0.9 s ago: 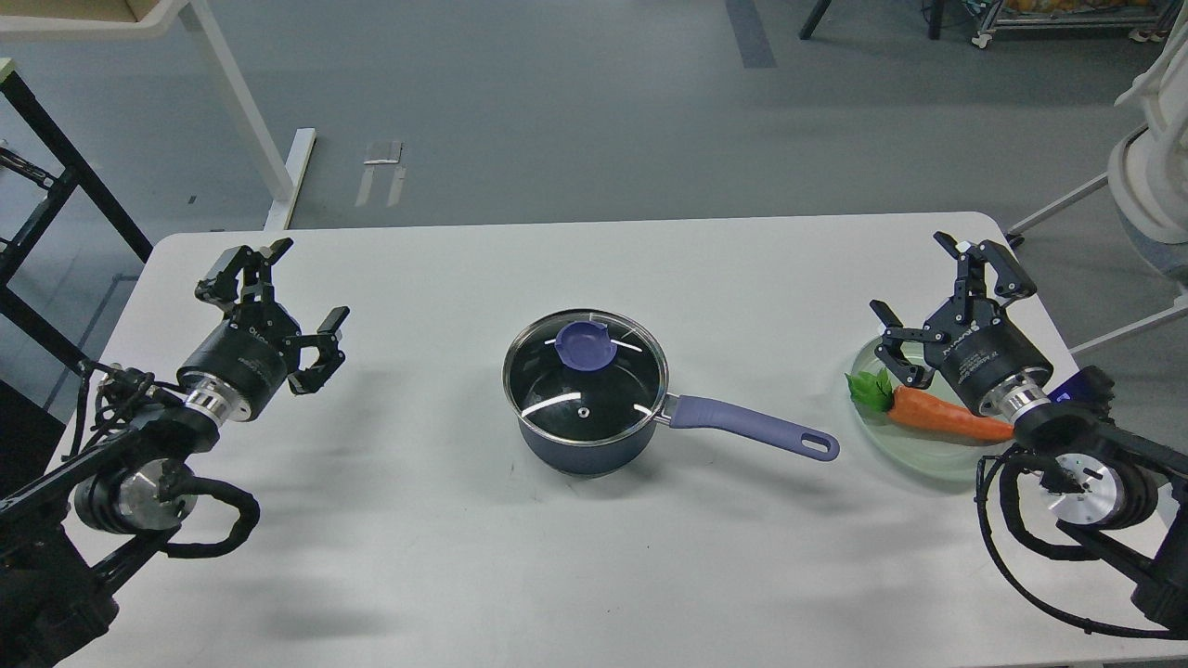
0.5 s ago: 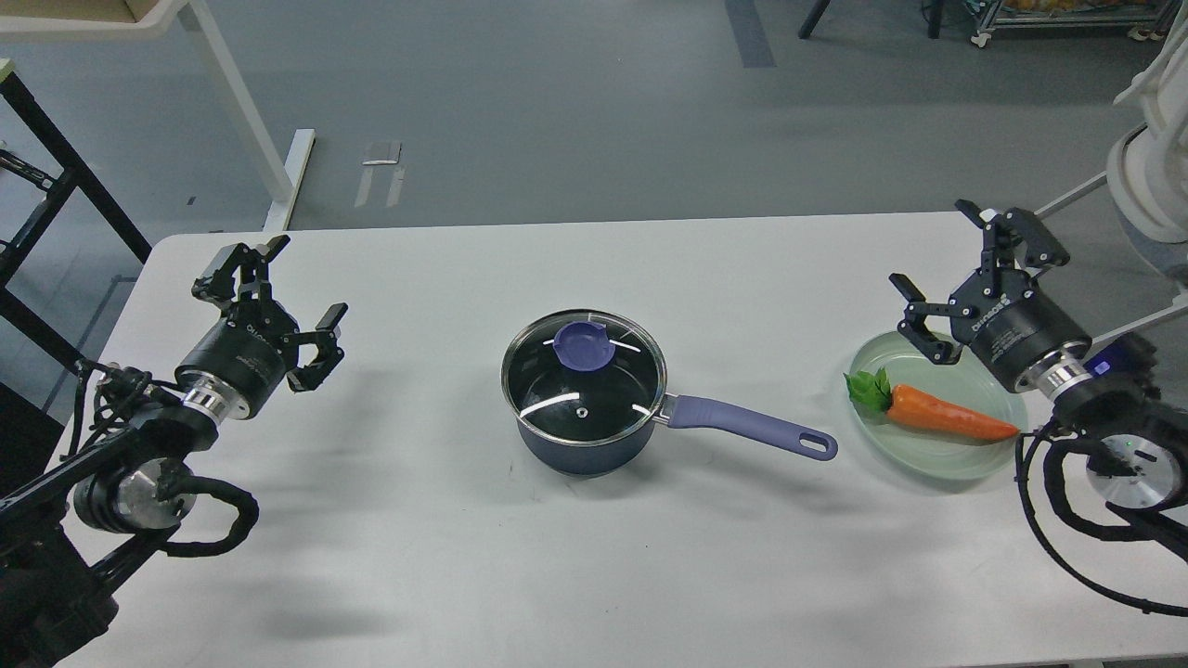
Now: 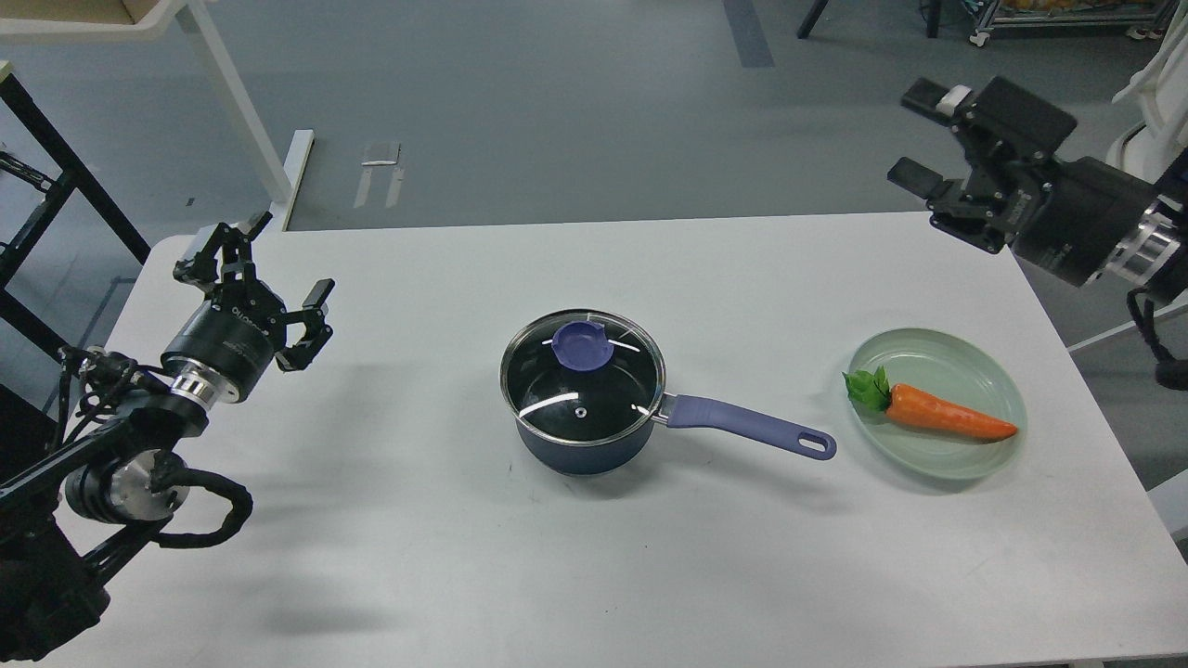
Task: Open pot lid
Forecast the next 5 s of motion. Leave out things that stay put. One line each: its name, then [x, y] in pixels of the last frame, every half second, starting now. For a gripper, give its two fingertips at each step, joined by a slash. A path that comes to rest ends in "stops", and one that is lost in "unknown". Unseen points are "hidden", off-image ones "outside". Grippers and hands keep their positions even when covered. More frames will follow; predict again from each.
robot's left gripper: [263, 216]/[321, 278] [264, 216]/[322, 277] [263, 214]/[321, 275] [274, 203]/[331, 266] [388, 130]/[399, 191] [611, 310]/[571, 253] [605, 350]/[570, 288] [596, 380]/[562, 321] [597, 383]/[562, 324] [600, 374]/[563, 319] [611, 367]/[573, 313]
robot's right gripper: [850, 141]/[858, 192] [752, 411]/[786, 355] [733, 459]/[758, 405] [745, 448]/[754, 426] stops

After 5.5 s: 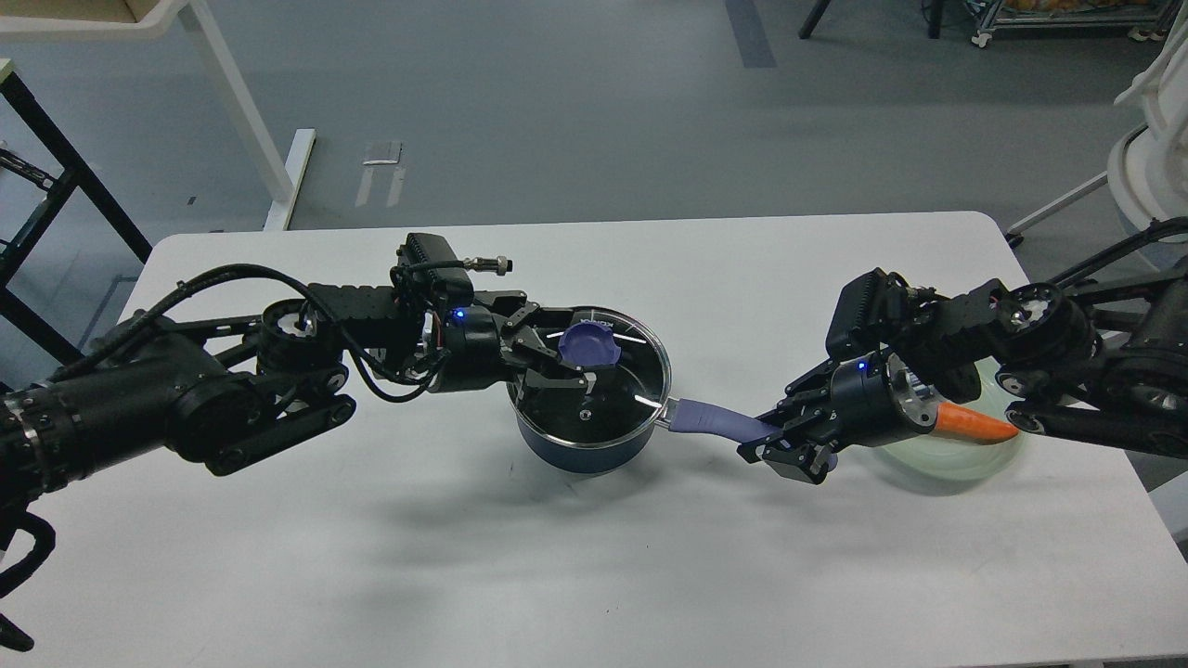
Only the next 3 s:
glass lid with blue knob: [588, 377] [588, 366] [487, 305] [358, 376] [312, 425] [308, 439] [304, 452]
robot's left gripper: [611, 377]/[574, 324] [607, 360]/[597, 347] [529, 292]/[518, 277] [353, 374]/[338, 359] [321, 431]/[284, 402] [316, 442]/[265, 403] [307, 235]/[261, 247]

